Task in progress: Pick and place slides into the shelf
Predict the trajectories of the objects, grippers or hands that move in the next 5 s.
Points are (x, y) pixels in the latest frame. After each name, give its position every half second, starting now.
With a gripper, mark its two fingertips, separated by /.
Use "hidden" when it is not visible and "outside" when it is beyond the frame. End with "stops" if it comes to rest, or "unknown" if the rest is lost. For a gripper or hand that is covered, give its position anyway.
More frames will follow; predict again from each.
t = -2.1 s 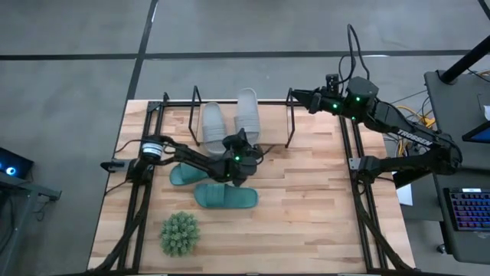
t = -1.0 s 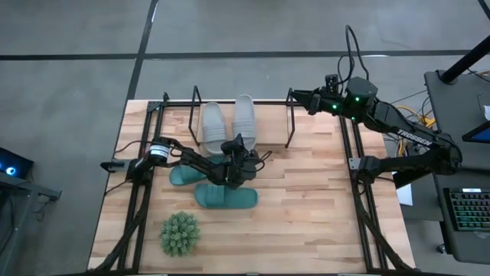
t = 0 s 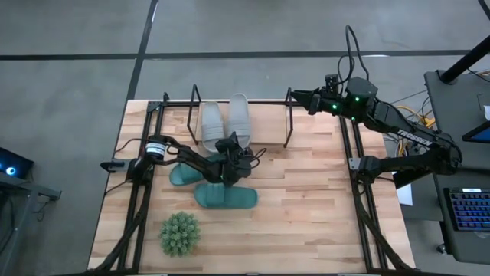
light gray slide: (239, 121) (239, 121) (239, 121) (246, 121) (245, 122) (245, 124) (244, 128) stops
robot's left gripper: (234, 132)/(234, 132) (233, 130)/(235, 132) (231, 128)/(237, 133) (234, 126)/(241, 131) (234, 126)/(241, 132) (236, 125)/(244, 132) (234, 126)/(241, 135) (231, 127)/(236, 136) (230, 128)/(235, 138) (240, 132)/(244, 144) (257, 135)/(257, 136)
robot's right gripper: (290, 94)/(293, 92) (290, 94)/(293, 93) (289, 97)/(292, 95) (288, 110)/(290, 108) (295, 117)/(297, 115) (300, 137)/(302, 134) stops

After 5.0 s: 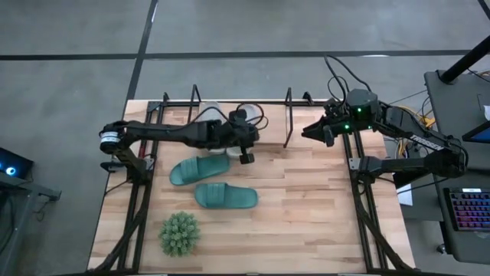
light gray slide: (242, 131) (242, 131) (242, 131) (242, 131) (240, 131) (239, 131) (236, 129) (229, 128) (224, 127) stops
light gray slide: (213, 127) (213, 127) (213, 127) (213, 127) (213, 127) (213, 127) (210, 127) (204, 126) (201, 126) stops
wooden shelf with black frame: (240, 122) (240, 122) (240, 122) (240, 122) (240, 122) (240, 122) (238, 121) (234, 120) (230, 120) stops
robot's left gripper: (257, 135)/(257, 136) (255, 137)/(255, 137) (258, 138)/(258, 138) (255, 137)/(255, 137) (259, 136)/(259, 136) (256, 136)/(256, 136) (250, 132)/(250, 132) (242, 129)/(242, 129) (235, 126)/(235, 126) (234, 120)/(234, 120) (247, 110)/(247, 110)

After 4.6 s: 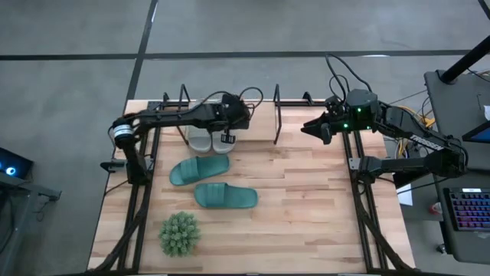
robot's left gripper: (235, 118)/(235, 118) (249, 106)/(249, 106) (230, 92)/(230, 99) (193, 100)/(194, 111) (167, 116)/(169, 126) (150, 116)/(151, 126) stops
robot's right gripper: (301, 130)/(303, 126) (300, 128)/(302, 123) (301, 123)/(302, 117) (307, 119)/(306, 112) (294, 116)/(292, 108) (261, 134)/(261, 126) (243, 156)/(244, 153) (230, 174)/(232, 173) (239, 179)/(245, 179) (229, 193)/(235, 193) (219, 199)/(224, 201)

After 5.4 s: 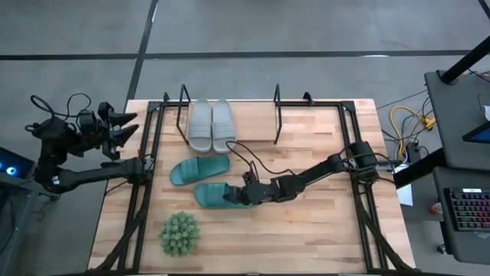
teal slide: (225, 196) (225, 196) (225, 196) (225, 196) (225, 196) (228, 166) (237, 136) (240, 119) (241, 105) (241, 90) (238, 81)
robot's left gripper: (147, 116)/(149, 125) (147, 116)/(149, 125) (147, 116)/(149, 124) (147, 116)/(149, 124) (147, 116)/(149, 124) (147, 116)/(149, 124) (148, 116)/(151, 125) (175, 118)/(178, 129) (185, 113)/(188, 122) (204, 122)/(204, 128) (221, 115)/(221, 122)
robot's right gripper: (223, 197)/(228, 197) (223, 189)/(228, 190) (215, 194)/(220, 195) (216, 190)/(222, 191) (219, 190)/(219, 190) (222, 168)/(222, 168) (241, 127)/(241, 127) (242, 115)/(242, 115) (246, 102)/(246, 102) (244, 93)/(244, 93) (245, 83)/(245, 83)

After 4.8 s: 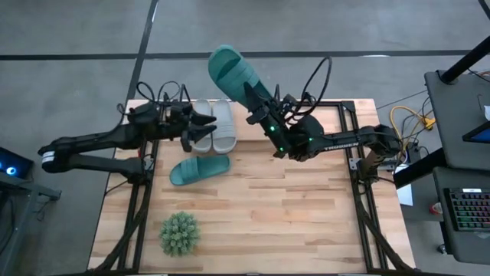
teal slide: (240, 81) (236, 82) (233, 84) (230, 87) (229, 88) (227, 87) (224, 83) (221, 78) (221, 87) (222, 104) (226, 108)
robot's left gripper: (215, 119)/(216, 126) (231, 115)/(230, 122) (234, 109)/(235, 118) (230, 101)/(232, 110) (236, 105)/(237, 113) (236, 100)/(237, 107) (235, 99)/(236, 102) (231, 96)/(231, 98) (222, 98)/(223, 100) (219, 119)/(219, 121) (224, 127)/(224, 128)
robot's right gripper: (246, 83)/(246, 83) (243, 85)/(243, 85) (240, 88)/(240, 88) (238, 90)/(238, 90) (236, 91)/(236, 91) (234, 92)/(234, 92) (233, 93)/(233, 93) (233, 94)/(233, 94) (233, 97)/(234, 95) (242, 108)/(244, 103) (244, 130)/(246, 124)

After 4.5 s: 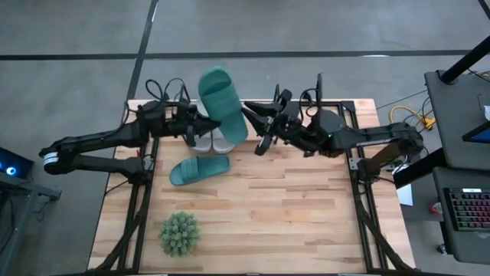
teal slide: (222, 104) (226, 108) (230, 112) (232, 115) (232, 118) (232, 119) (232, 119) (234, 117) (237, 115) (235, 116) (239, 119)
robot's left gripper: (219, 119)/(219, 121) (224, 127)/(224, 128) (225, 129)/(226, 129) (226, 131)/(226, 131) (226, 133)/(226, 134) (226, 135)/(226, 135) (226, 134)/(226, 135) (226, 133)/(225, 135) (218, 130)/(215, 135) (188, 116)/(183, 128) (156, 103)/(156, 115)
robot's right gripper: (242, 108)/(244, 103) (244, 130)/(246, 124) (247, 133)/(251, 121) (239, 130)/(242, 122) (239, 121)/(241, 115) (235, 117)/(237, 112) (236, 112)/(236, 112) (239, 110)/(239, 110) (242, 106)/(242, 106) stops

